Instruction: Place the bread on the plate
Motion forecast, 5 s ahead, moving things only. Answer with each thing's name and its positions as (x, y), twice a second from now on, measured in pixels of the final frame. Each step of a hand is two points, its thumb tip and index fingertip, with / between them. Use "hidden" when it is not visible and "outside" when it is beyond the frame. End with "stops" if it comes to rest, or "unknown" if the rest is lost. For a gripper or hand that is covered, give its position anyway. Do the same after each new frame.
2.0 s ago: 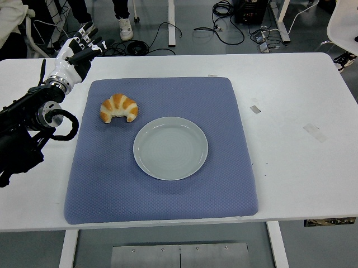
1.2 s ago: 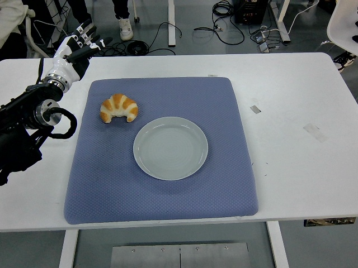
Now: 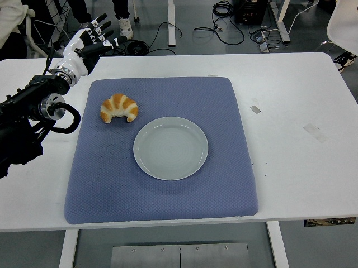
black and white robot hand: (126, 38)/(106, 15) (128, 37)/(108, 13) (129, 37)/(109, 11) (145, 49)/(132, 6) (139, 80)/(136, 37) (133, 100)/(138, 57) (120, 110)/(129, 69) (116, 122)/(126, 83) (116, 123)/(124, 91) (117, 119)/(125, 95) (122, 109)/(129, 94)

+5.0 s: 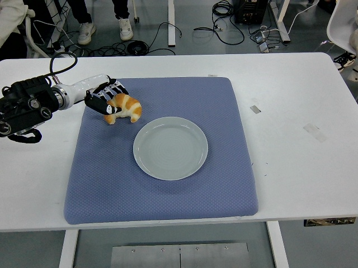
croissant: (123, 107) (141, 105) (147, 101) (152, 111) (162, 115) (170, 130) (172, 136) (173, 136) (177, 135) stops
black and white robot hand: (121, 109)/(129, 94) (139, 108)/(147, 92) (145, 104)/(153, 87) (150, 114)/(158, 97) (160, 118)/(167, 101) (168, 132)/(177, 116) (170, 138)/(179, 122) (171, 139)/(180, 121) (170, 142)/(181, 109) (172, 126)/(182, 86) (173, 104)/(181, 60)

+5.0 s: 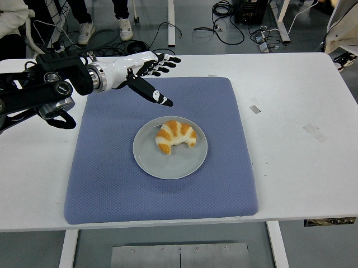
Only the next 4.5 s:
black and white robot hand: (173, 104)/(181, 60) (158, 53)/(156, 6) (122, 24)/(110, 1) (77, 7)/(56, 0) (54, 8)/(33, 0) (62, 20)/(43, 3) (79, 28)/(62, 10) (106, 48)/(89, 29) (111, 50)/(94, 32) (113, 52)/(96, 35)

